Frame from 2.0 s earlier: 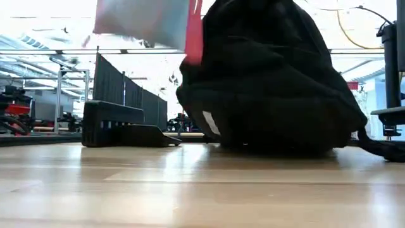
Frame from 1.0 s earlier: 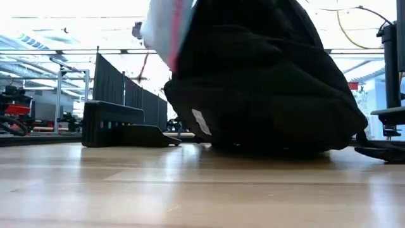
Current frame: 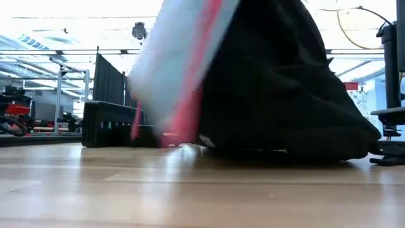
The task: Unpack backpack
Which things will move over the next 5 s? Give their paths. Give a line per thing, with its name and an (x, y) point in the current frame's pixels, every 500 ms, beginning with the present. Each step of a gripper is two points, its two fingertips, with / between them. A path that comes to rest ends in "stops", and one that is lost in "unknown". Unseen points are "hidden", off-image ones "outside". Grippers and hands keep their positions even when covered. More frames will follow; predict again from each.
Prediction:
black backpack: (272, 89) (282, 92) (287, 94) (295, 98) (299, 99) (304, 99) (304, 98) (304, 99) (304, 101) (302, 106) (302, 106)
mesh pouch with pink trim: (180, 60) (201, 84) (199, 82) (192, 84) (192, 87) (197, 89) (197, 89) (197, 89) (201, 88) (218, 87) (214, 95)
left gripper: outside (247, 54)/(241, 57) (256, 67)/(249, 70) (259, 74)/(253, 77) (261, 76)/(254, 79) (263, 75)/(256, 78) (263, 73)/(256, 76) (263, 73)/(256, 76) (261, 70)/(254, 74) (254, 57)/(244, 65) (244, 36)/(237, 41)
right gripper: outside outside outside outside outside outside outside (300, 24)/(285, 12) (277, 61)/(266, 38) (293, 83)/(285, 63) (311, 92)/(303, 77)

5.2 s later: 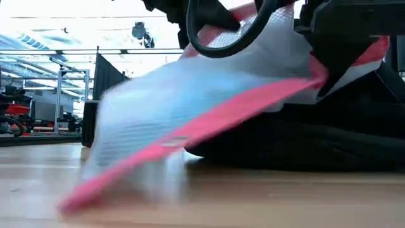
black backpack: (302, 106) (302, 106) (301, 105) (301, 104) (301, 104) (297, 103) (285, 98) (277, 95) (278, 96) (282, 97) (287, 98)
mesh pouch with pink trim: (212, 98) (210, 95) (208, 93) (206, 90) (200, 89) (207, 68) (191, 25) (183, 16) (206, 45) (230, 78) (226, 86)
left gripper: (240, 27)/(234, 31) (236, 34)/(230, 38) (232, 42)/(226, 45) (228, 49)/(221, 53) (224, 52)/(217, 55) outside outside outside outside (247, 30)/(227, 33) (255, 34)/(237, 37)
right gripper: (318, 96)/(310, 82) (314, 68)/(308, 58) (310, 39)/(305, 33) (306, 11)/(302, 9) (302, 31)/(296, 28) outside outside outside outside outside outside

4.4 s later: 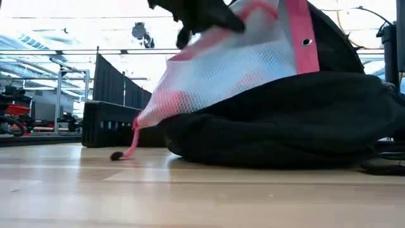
black backpack: (282, 96) (286, 98) (290, 99) (294, 100) (291, 101) (291, 101) (295, 101) (296, 101) (291, 99) (287, 97) (282, 98)
mesh pouch with pink trim: (231, 76) (227, 84) (223, 93) (218, 101) (218, 104) (218, 104) (218, 111) hidden (244, 73) hidden hidden
left gripper: (245, 29)/(225, 32) (253, 33)/(235, 36) (261, 37)/(246, 40) (269, 41)/(256, 44) (162, 63)/(157, 61) (155, 101)/(158, 98) (159, 116)/(168, 109) (184, 93)/(187, 91) (225, 45)/(222, 46) (215, 77)/(218, 73) (185, 66)/(187, 64)

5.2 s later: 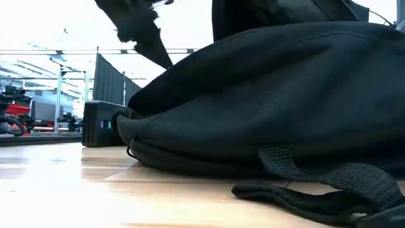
black box of colored markers: (113, 124) (113, 124) (113, 124) (113, 124) (113, 124) (116, 110) (120, 93) (121, 68) (138, 14) (172, 75) (209, 34)
left gripper: (170, 70)/(174, 68) (135, 94)/(122, 89) (137, 86)/(123, 85) (135, 92)/(120, 92) (135, 117)/(116, 116) (136, 109)/(120, 107) (137, 92)/(126, 90) (137, 65)/(130, 62) outside (197, 55)/(193, 52) (230, 16)/(225, 26)

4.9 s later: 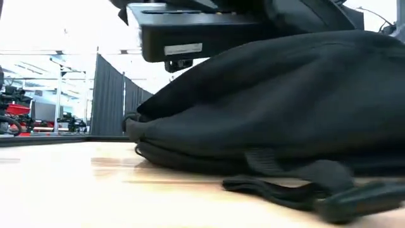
black backpack: (285, 101) (292, 104) (290, 103) (280, 101) (275, 101) (277, 101) (279, 101) (281, 101) (278, 100) (275, 99) (273, 100)
black box of colored markers: (202, 29) (234, 54) (237, 69) (220, 68) (212, 65) (214, 65) (217, 67) (219, 68) (220, 63) (227, 55) (228, 55)
left gripper: (223, 11)/(218, 22) (258, 33)/(252, 43) (268, 39)/(262, 47) (215, 48)/(204, 60) (170, 50)/(162, 56) (170, 43)/(166, 42) (183, 37)/(179, 36) (183, 41)/(181, 39) (163, 69)/(168, 64) (188, 62)/(193, 56) (192, 56)/(197, 49)

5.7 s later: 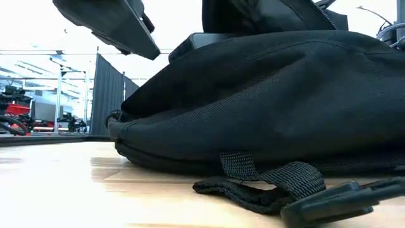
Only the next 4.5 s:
black backpack: (272, 100) (276, 92) (276, 98) stops
black box of colored markers: (218, 61) (237, 57) hidden hidden hidden hidden hidden (256, 67) stops
left gripper: (153, 60)/(160, 52) (201, 61)/(206, 55) (212, 67)/(217, 61) (198, 82)/(205, 76) (225, 64)/(228, 60) (260, 42)/(255, 45) (256, 30)/(251, 33) (209, 56)/(209, 54) (140, 114)/(152, 103) (136, 125)/(156, 111)

